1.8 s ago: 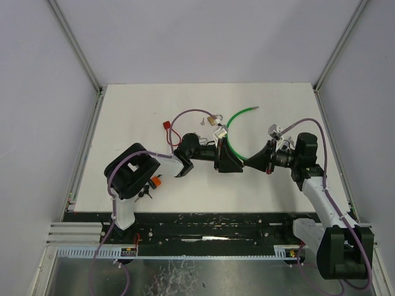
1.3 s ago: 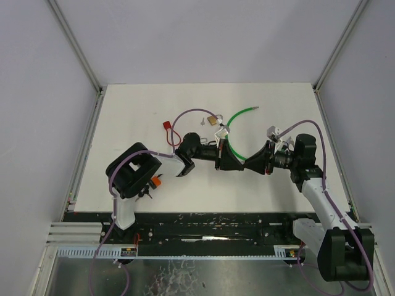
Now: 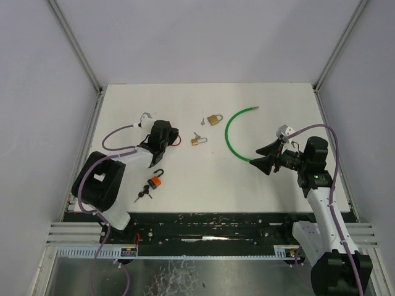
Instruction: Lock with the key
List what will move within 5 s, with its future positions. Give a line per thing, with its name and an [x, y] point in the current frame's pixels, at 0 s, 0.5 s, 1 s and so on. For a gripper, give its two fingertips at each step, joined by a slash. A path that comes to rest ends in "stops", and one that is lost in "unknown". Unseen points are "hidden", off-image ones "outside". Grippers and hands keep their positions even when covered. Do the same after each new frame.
orange padlock: [156, 179] [156, 179] [156, 179] [156, 179] [156, 179] [156, 179] [156, 179] [156, 180] [157, 180] [158, 178] [172, 169]
robot's left gripper: [176, 129]/[176, 129] [170, 136]/[172, 134] [170, 138]/[172, 133] [153, 128]/[164, 116] [147, 163]/[160, 145] [141, 190]/[156, 171] [145, 195]/[162, 179] [149, 191]/[164, 178] [152, 188]/[162, 179] [154, 186]/[160, 181] [166, 170]/[173, 165]

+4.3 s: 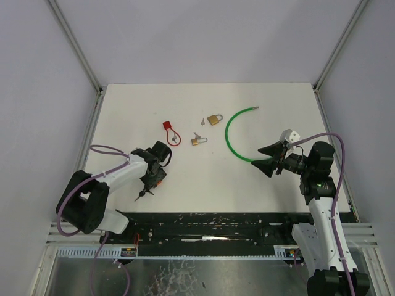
orange padlock: [157, 179] [160, 176] [198, 157] [220, 150] [227, 160] [227, 160] [229, 160] [229, 158] [233, 156] [235, 165] [236, 176]
black-headed keys: [144, 192] [147, 187] hidden hidden hidden hidden hidden hidden [220, 155] [221, 166] [222, 178]
robot's left gripper: [154, 186]/[160, 180] [157, 181]/[164, 175] [194, 157]/[201, 156] [217, 151]/[223, 153] [223, 163]/[229, 168] [222, 160]/[229, 166] [224, 160]/[230, 166] [223, 156]/[232, 164] [210, 147]/[225, 164] [210, 151]/[221, 175] [227, 163]/[230, 185]
robot's right gripper: [252, 161]/[258, 149] [252, 162]/[257, 150] [250, 172]/[254, 156] [244, 173]/[244, 157] [244, 173]/[245, 159] [239, 173]/[240, 164] [237, 167]/[237, 165] [238, 161]/[238, 161] [242, 157]/[242, 157] [245, 164]/[245, 164] [245, 175]/[245, 175]

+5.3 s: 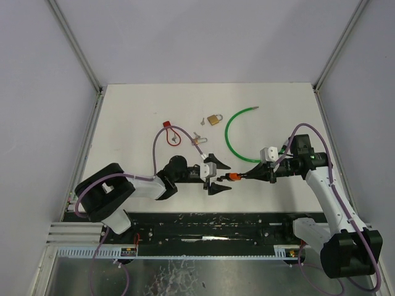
orange padlock: [236, 176] [236, 176] [235, 176] [233, 176] [232, 177] [232, 179] [232, 179] [231, 180] [230, 181] [229, 180] [226, 178]
black-headed keys: [221, 179] [221, 179] [221, 179] [219, 180] [218, 181] [218, 182] [218, 183] [218, 184] [219, 187] [219, 188] [216, 187]
robot's left gripper: [231, 168]/[232, 187] [236, 173]/[236, 182] [235, 174]/[235, 180] [233, 175]/[234, 180] [233, 176]/[233, 181] [233, 179]/[233, 184] [233, 180]/[233, 185] [232, 180]/[232, 185] [231, 180]/[231, 185] [231, 180]/[231, 185] [228, 178]/[229, 182]
robot's right gripper: [245, 175]/[245, 175] [245, 176]/[245, 176] [244, 175]/[244, 175] [242, 176]/[242, 176] [241, 177]/[241, 177] [241, 178]/[241, 178] [240, 180]/[240, 180] [238, 180]/[238, 180] [236, 180]/[236, 180] [234, 178]/[234, 178] [230, 177]/[230, 177]

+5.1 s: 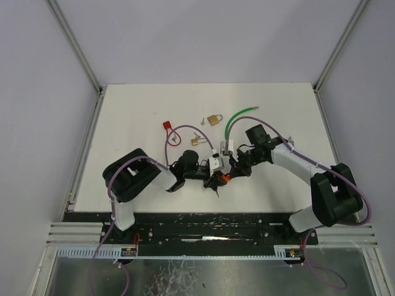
orange padlock: [226, 178] [223, 178] [231, 171] [237, 169] [243, 167] stops
black-headed keys: [215, 187] [213, 188] [218, 175] [223, 174] [228, 174] stops
robot's left gripper: [227, 177]/[228, 182] [225, 178]/[225, 182] [233, 164]/[235, 174] [222, 152]/[225, 170] [225, 164]/[227, 174] [232, 165]/[234, 172] [232, 167]/[234, 173] [232, 166]/[234, 173] [231, 165]/[232, 170] [233, 171]/[233, 172] [235, 172]/[235, 173]
robot's right gripper: [229, 176]/[229, 176] [228, 178]/[228, 178] [236, 169]/[236, 169] [246, 166]/[246, 166] [249, 165]/[249, 165] [249, 166]/[249, 166] [249, 166]/[249, 166] [249, 167]/[249, 167] [249, 167]/[249, 167] [249, 168]/[249, 168] [252, 170]/[252, 170]

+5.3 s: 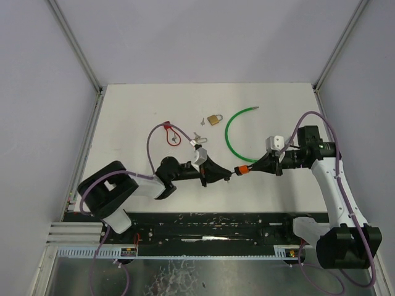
orange padlock: [244, 169] [249, 163] [251, 160] [253, 158] [253, 158] [251, 166] [248, 173] [244, 176] [241, 178] stops
black-headed keys: [229, 176] [224, 177] [221, 175] [224, 177] [231, 179] stops
robot's left gripper: [231, 173]/[232, 174] [227, 172]/[228, 173] [222, 161]/[223, 162] [227, 166]/[228, 167] [221, 172]/[227, 174] [211, 147]/[226, 161] [208, 153]/[221, 169] stops
robot's right gripper: [252, 166]/[252, 166] [259, 162]/[259, 162] [257, 162]/[257, 162] [259, 157]/[259, 157] [259, 157]/[259, 157] [256, 165]/[256, 165] [253, 172]/[253, 172] [248, 174]/[249, 173] [253, 168]/[257, 163] [259, 163]/[265, 155] [259, 163]/[265, 155]

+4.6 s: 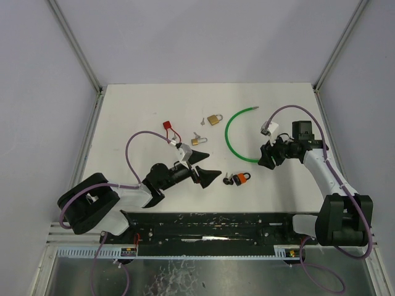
green cable lock: [251, 136] [251, 136] [251, 136] [251, 136] [251, 136] [251, 136] [251, 136] [253, 137] [256, 137] [260, 138] [260, 141]
robot's right gripper: [259, 163]/[265, 155] [259, 163]/[265, 155] [259, 164]/[265, 156] [259, 165]/[265, 156] [260, 165]/[264, 154] [259, 163]/[263, 154] [257, 167]/[262, 157] [255, 167]/[259, 159] [255, 164]/[257, 161] [256, 158]/[257, 156] [253, 155]/[253, 154]

